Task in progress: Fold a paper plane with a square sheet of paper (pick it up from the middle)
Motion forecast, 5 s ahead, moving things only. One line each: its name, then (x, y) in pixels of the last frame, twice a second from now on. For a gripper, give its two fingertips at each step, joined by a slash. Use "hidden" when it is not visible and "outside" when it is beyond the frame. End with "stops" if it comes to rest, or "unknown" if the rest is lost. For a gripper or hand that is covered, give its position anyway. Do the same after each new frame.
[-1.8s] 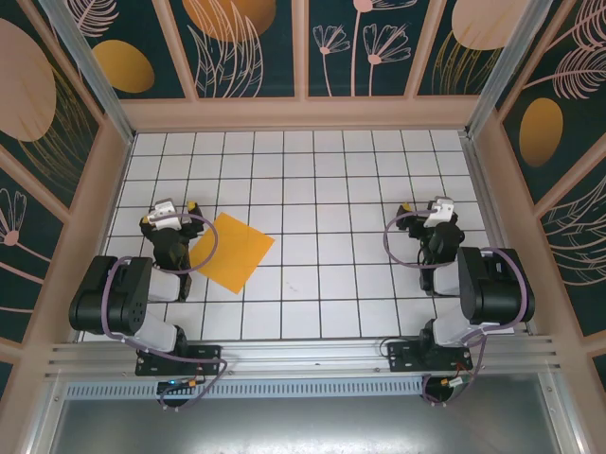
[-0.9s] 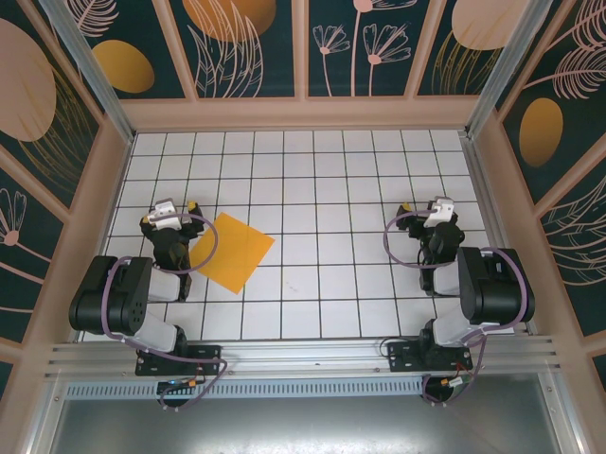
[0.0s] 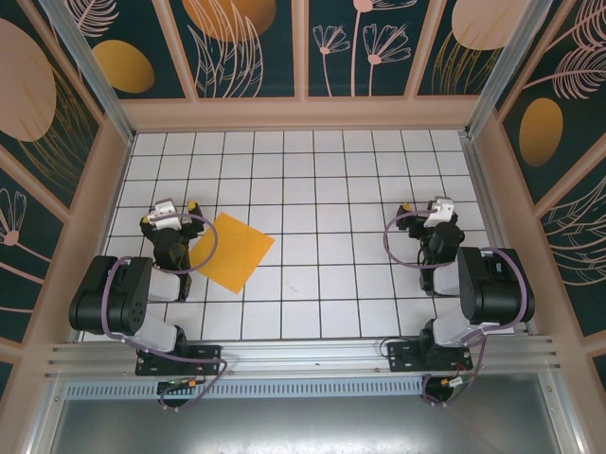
orange square paper sheet: (229, 252) (229, 252) (229, 252) (231, 252) (238, 251) (264, 246) (264, 246) (264, 247) (280, 247) (301, 246) (309, 246)
robot's left gripper: (155, 212)/(188, 203) (141, 202)/(175, 189) (193, 216)/(215, 201) (218, 263)/(240, 249) (230, 271)/(254, 259) (267, 267)/(289, 254) (242, 238)/(263, 223) (202, 247)/(228, 230) (205, 252)/(233, 238) (212, 253)/(239, 241) (210, 254)/(238, 243)
robot's right gripper: (408, 203)/(439, 207) (409, 190)/(441, 194) (381, 200)/(403, 214) (360, 208)/(381, 221) (356, 217)/(377, 231) (340, 228)/(362, 240) (306, 246)/(323, 253) (264, 240)/(280, 245) (274, 249)/(292, 251) (309, 244)/(327, 244) (284, 245)/(303, 245)

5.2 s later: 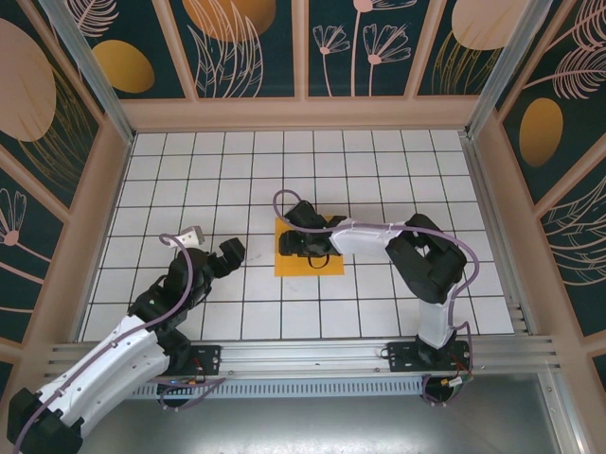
orange square paper sheet: (309, 246) (314, 249) (315, 249) (316, 249) (318, 250) (318, 250) (318, 250) (318, 250) (318, 250) (317, 245) (305, 222)
robot's left gripper: (210, 253)/(237, 242) (210, 255)/(237, 244) (220, 256)/(248, 247) (222, 253)/(251, 245) (225, 249)/(254, 242) (224, 249)/(254, 242) (224, 248)/(254, 242) (224, 249)/(254, 243) (224, 249)/(255, 243) (224, 246)/(255, 240) (232, 233)/(262, 225)
robot's right gripper: (286, 247)/(305, 248) (292, 252)/(311, 251) (309, 228)/(329, 230) (315, 228)/(333, 236) (308, 224)/(333, 232) (302, 236)/(334, 236) (303, 245)/(335, 245) (303, 246)/(333, 246) (306, 245)/(329, 245) (313, 237)/(323, 238) (305, 216)/(313, 220)

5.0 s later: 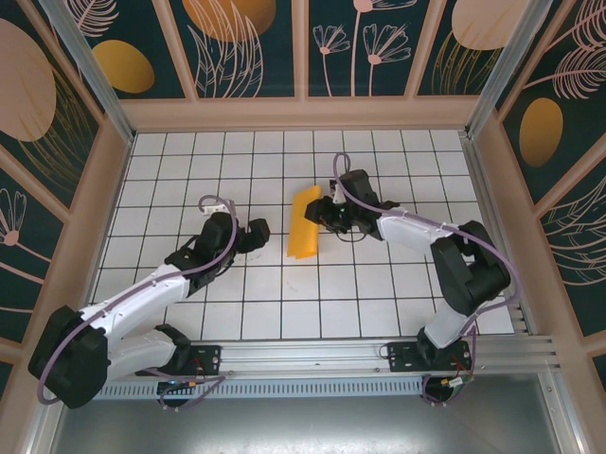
orange square paper sheet: (305, 222) (310, 228) (315, 234) (319, 238) stops
robot's left gripper: (232, 233)/(262, 225) (246, 231)/(275, 224) (253, 229)/(282, 221) (254, 229)/(283, 222) (254, 229)/(283, 222) (254, 230)/(283, 223) (254, 230)/(283, 223) (261, 229)/(285, 224) (294, 224)/(295, 224) (307, 230)/(307, 230) (312, 233)/(313, 233)
robot's right gripper: (305, 215)/(313, 220) (307, 228)/(321, 234) (318, 226)/(333, 232) (325, 230)/(340, 235) (326, 233)/(341, 239) stops

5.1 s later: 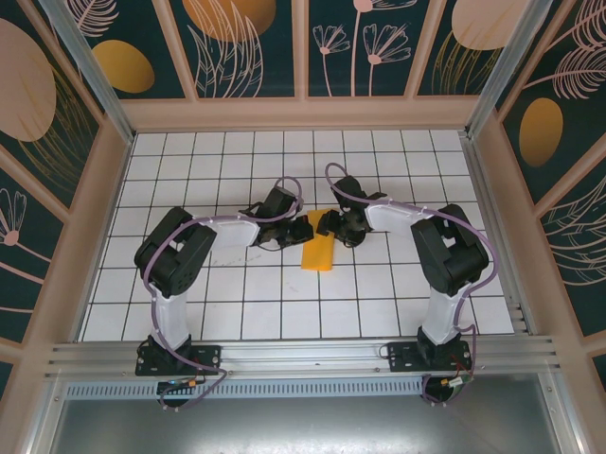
robot's right gripper: (324, 233)/(342, 240) (323, 233)/(342, 239) (332, 214)/(332, 215) (322, 234)/(323, 234) (324, 241)/(325, 242) (328, 251)/(329, 251) (328, 251)/(328, 252) (330, 259)/(331, 259) (329, 267)/(330, 267) (330, 244)/(330, 244) (331, 240)/(331, 240)

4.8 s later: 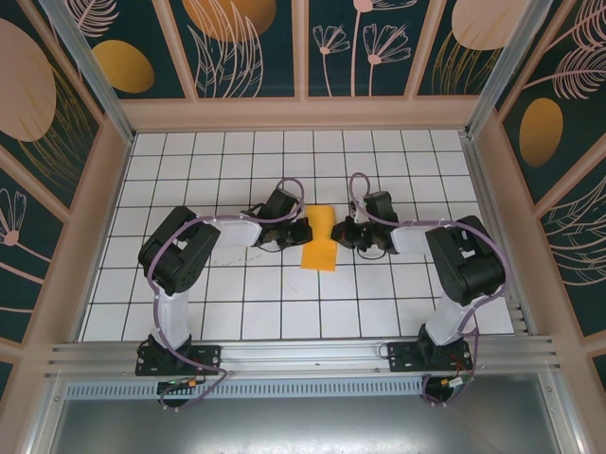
robot's right gripper: (330, 236)/(330, 236) (331, 237)/(331, 237) (332, 229)/(332, 229) (334, 217)/(334, 217) (335, 218)/(335, 218) (334, 204)/(334, 204) (335, 212)/(335, 212) (335, 208)/(335, 208) (335, 213)/(335, 213) (332, 207)/(332, 207) (334, 225)/(334, 225)

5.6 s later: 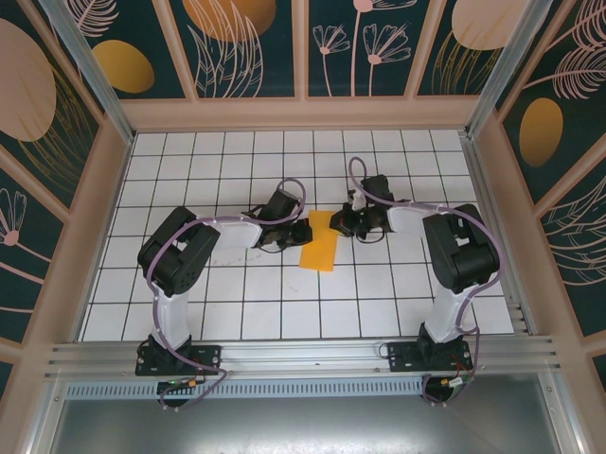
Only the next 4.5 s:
robot's right gripper: (329, 227)/(329, 228) (330, 242)/(331, 242) (326, 252)/(327, 252) (327, 258)/(327, 259) (324, 266)/(324, 266) (324, 264)/(324, 265) (325, 264)/(325, 264) (335, 212)/(335, 212) (335, 217)/(335, 218) (333, 209)/(333, 209)

